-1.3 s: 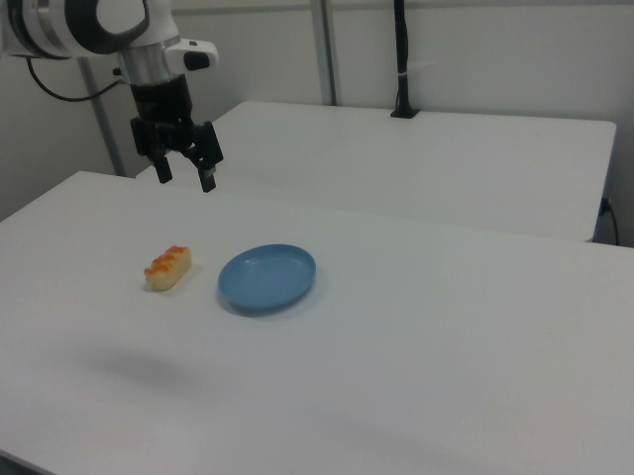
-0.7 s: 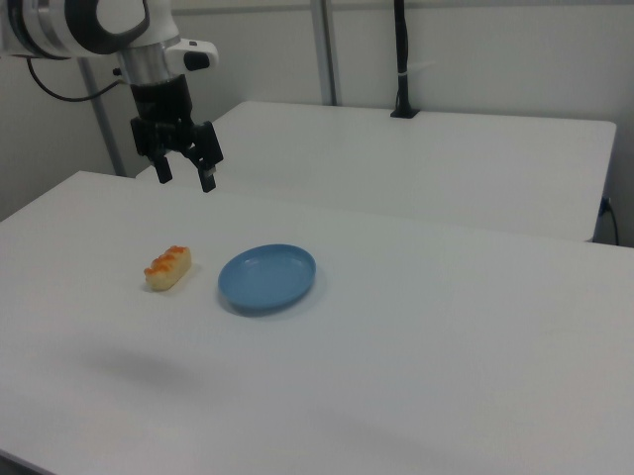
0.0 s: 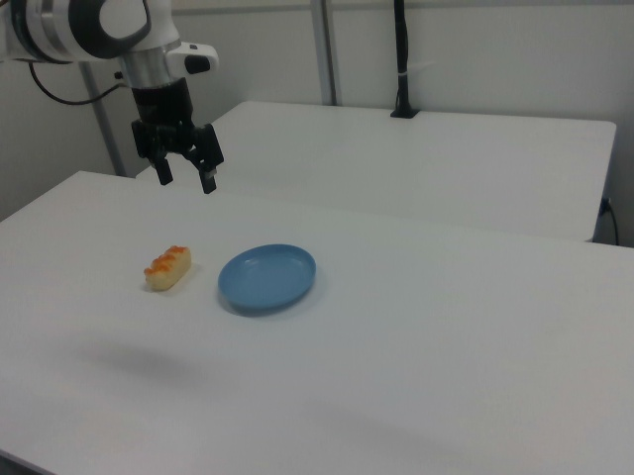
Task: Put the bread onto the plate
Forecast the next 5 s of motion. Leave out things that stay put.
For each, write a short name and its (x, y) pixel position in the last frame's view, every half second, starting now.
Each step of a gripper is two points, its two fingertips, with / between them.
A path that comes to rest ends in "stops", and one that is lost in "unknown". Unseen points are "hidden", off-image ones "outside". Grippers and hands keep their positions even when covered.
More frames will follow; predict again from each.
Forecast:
golden bread loaf: (168, 268) (168, 268) (168, 268) (168, 268) (169, 267) (170, 257) (186, 251) (226, 250) (260, 250) (263, 262) (265, 269)
gripper: (210, 191)/(170, 183) (207, 199)/(168, 193) (194, 222)/(157, 216) (182, 254)/(151, 244) (176, 277)/(148, 269) (173, 271)/(162, 268) (175, 248)/(166, 247) (232, 234)/(220, 233) (265, 260)/(253, 259) (274, 271)/(254, 270) (281, 261)/(244, 259)

